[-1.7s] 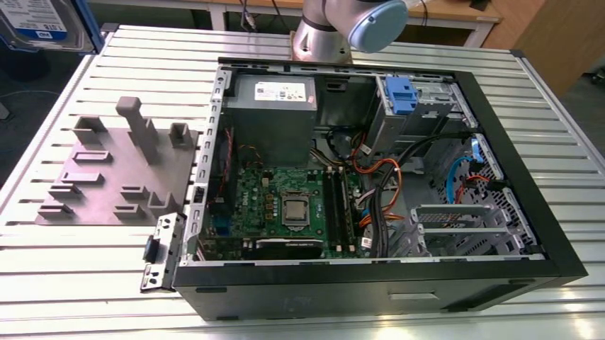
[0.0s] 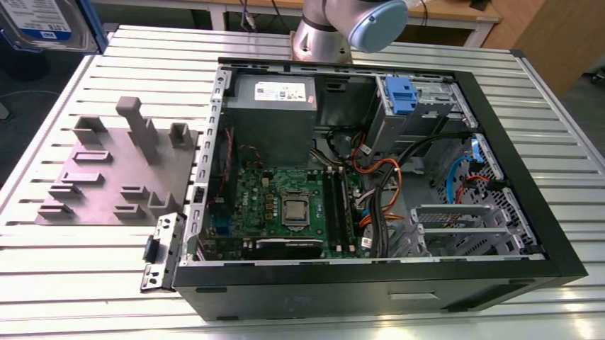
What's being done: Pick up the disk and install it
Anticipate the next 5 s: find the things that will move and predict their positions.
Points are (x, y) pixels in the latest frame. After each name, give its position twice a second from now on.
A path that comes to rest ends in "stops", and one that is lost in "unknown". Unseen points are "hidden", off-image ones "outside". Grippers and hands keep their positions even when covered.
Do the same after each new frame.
hard disk in blue caddy: (49, 21) (51, 21) (52, 21) (53, 21) (54, 21) (56, 21) (57, 21) stops

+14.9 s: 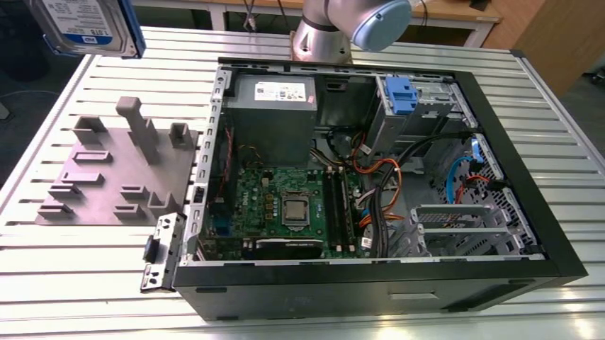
hard disk in blue caddy: (87, 22) (87, 23) (88, 24) (90, 24) (91, 25) (93, 25) (96, 26) (101, 26) (105, 26) (110, 26) (114, 26)

